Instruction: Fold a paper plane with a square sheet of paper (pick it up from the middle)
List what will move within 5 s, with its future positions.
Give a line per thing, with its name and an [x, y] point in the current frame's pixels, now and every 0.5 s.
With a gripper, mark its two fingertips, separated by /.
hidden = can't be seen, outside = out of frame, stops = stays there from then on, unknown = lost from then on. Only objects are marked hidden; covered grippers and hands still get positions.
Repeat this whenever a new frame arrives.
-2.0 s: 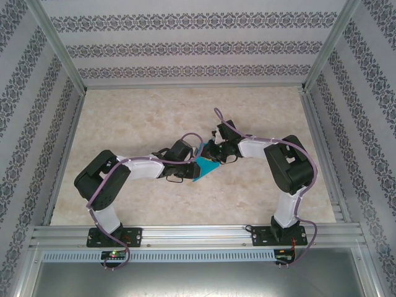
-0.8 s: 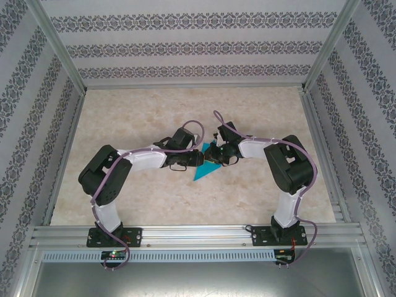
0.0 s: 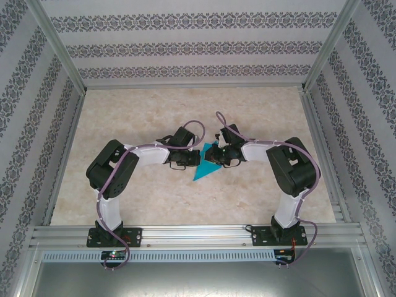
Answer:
robot's right gripper: [206, 159]/[208, 160] [211, 157]/[213, 158] [212, 160]/[213, 160] [213, 158]/[215, 159] [210, 158]/[211, 159] [208, 158]/[209, 159] [209, 160]/[210, 160] [212, 161]/[213, 162] [213, 154]/[214, 155] stops

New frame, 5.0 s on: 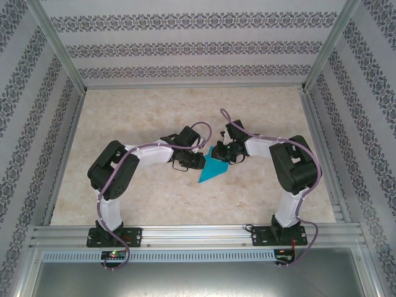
robot's left gripper: [200, 165]/[203, 166] [204, 165]/[206, 165] [202, 174]/[203, 175] [202, 178]/[203, 178] [201, 181]/[202, 182] [201, 184]/[202, 184] [199, 191]/[199, 191] [206, 175]/[206, 175] [205, 174]/[206, 174] [205, 177]/[206, 177] [205, 177]/[205, 177]
robot's right gripper: [213, 157]/[214, 157] [213, 157]/[214, 157] [213, 157]/[214, 157] [213, 157]/[214, 157] [212, 157]/[213, 158] [212, 158]/[213, 158] [213, 158]/[213, 158] [212, 158]/[213, 158] [212, 158]/[213, 158] [213, 157]/[214, 157] [220, 149]/[221, 150]

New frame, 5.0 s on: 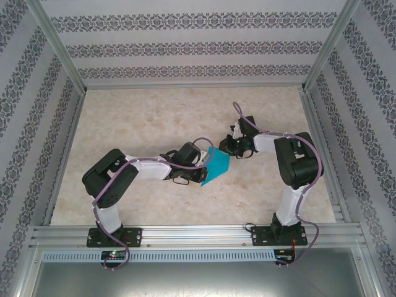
robot's left gripper: [205, 177]/[205, 177] [205, 177]/[205, 177] [205, 177]/[206, 177] [206, 177]/[206, 177] [206, 177]/[206, 177] [205, 177]/[206, 178] [201, 167]/[208, 170] [198, 172]/[205, 175] [201, 176]/[207, 178] [204, 173]/[209, 174] [204, 172]/[209, 173]
robot's right gripper: [220, 149]/[221, 150] [225, 142]/[226, 143] [212, 151]/[214, 151] [213, 155]/[214, 156] [225, 145]/[226, 146] [228, 145]/[231, 147] [216, 159]/[221, 162] [210, 163]/[216, 167] [215, 159]/[221, 163] [220, 158]/[226, 162] [221, 159]/[227, 164]

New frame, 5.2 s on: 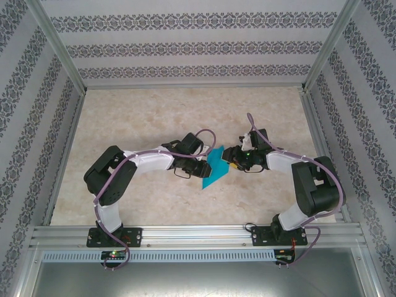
folded turquoise paper: [215, 166] [216, 166] [216, 165] [215, 153] [215, 140] [219, 133] [216, 130] [217, 129] stops
robot's left gripper: [205, 173]/[209, 174] [208, 174]/[210, 175] [210, 174]/[210, 174] [212, 161]/[212, 161] [212, 149]/[213, 149] [215, 143]/[215, 143] [212, 141]/[212, 140] [214, 141]/[214, 141] [214, 141]/[215, 140] [213, 141]/[215, 140] [209, 142]/[214, 140]
robot's right gripper: [222, 158]/[228, 163] [222, 160]/[228, 164] [222, 159]/[228, 164] [221, 157]/[227, 164] [221, 154]/[226, 164] [217, 147]/[219, 157] [219, 139]/[219, 149] [217, 135]/[217, 142] [216, 137]/[216, 141] stops

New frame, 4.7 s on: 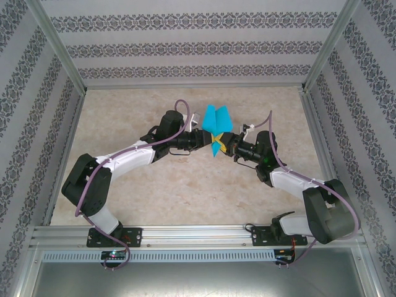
folded turquoise paper: [217, 127] [216, 126] [215, 124] [211, 123] [203, 123] [196, 122] [179, 138] [189, 158] [199, 166] [205, 168] [204, 167]
robot's left gripper: [211, 142]/[214, 140] [207, 139]/[213, 137] [201, 142]/[208, 137] [209, 136]/[212, 132] [211, 133]/[211, 132] [204, 134]/[204, 133] [172, 144]/[173, 145] [185, 165]/[186, 167] [195, 173]/[202, 179] [199, 172]/[208, 178] [178, 168]/[185, 170]
robot's right gripper: [215, 138]/[215, 140] [215, 139]/[215, 139] [214, 137]/[214, 137] [213, 134]/[213, 135] [212, 135]/[212, 135] [214, 137]/[217, 146] [229, 142]/[236, 150] [238, 137]/[245, 146] [237, 138]/[244, 147] [237, 141]/[242, 149] [207, 161]/[212, 164]

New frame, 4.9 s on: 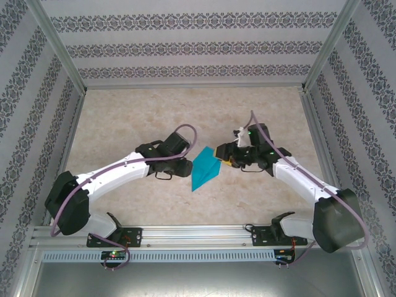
robot's left gripper: [181, 167]/[189, 170] [181, 170]/[185, 170] [186, 173]/[189, 172] [194, 181]/[196, 181] [200, 185]/[201, 186] [199, 187]/[200, 187] [199, 187]/[200, 187] [199, 187]/[200, 187] [201, 187]/[202, 187] [202, 187]/[203, 187] [194, 179]/[201, 180]
robot's right gripper: [214, 155]/[219, 159] [194, 171]/[197, 172] [199, 178]/[201, 178] [203, 182]/[203, 182] [203, 181]/[203, 181] [205, 178]/[205, 178] [214, 173]/[214, 173] [225, 167]/[225, 167] [214, 168]/[215, 169] [211, 178]/[212, 178] [210, 177]/[211, 177]

